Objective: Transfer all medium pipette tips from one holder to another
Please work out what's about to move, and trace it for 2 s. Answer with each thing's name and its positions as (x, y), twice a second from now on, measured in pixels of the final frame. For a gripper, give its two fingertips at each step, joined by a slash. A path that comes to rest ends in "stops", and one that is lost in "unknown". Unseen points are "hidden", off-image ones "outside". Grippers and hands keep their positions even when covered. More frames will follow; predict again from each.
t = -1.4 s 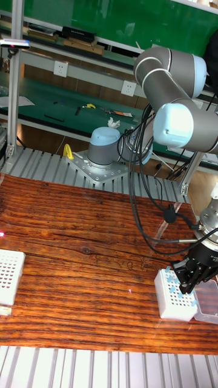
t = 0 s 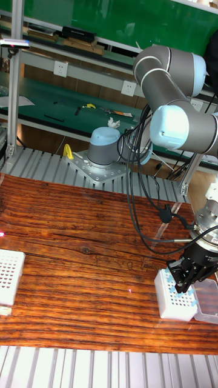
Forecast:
blue pipette tip: (175, 298) (173, 302) (172, 305) stops
black robot gripper: (178, 292)/(184, 292) (178, 293)/(188, 292) (174, 292)/(186, 291) (156, 283)/(164, 282) (137, 273)/(142, 274)

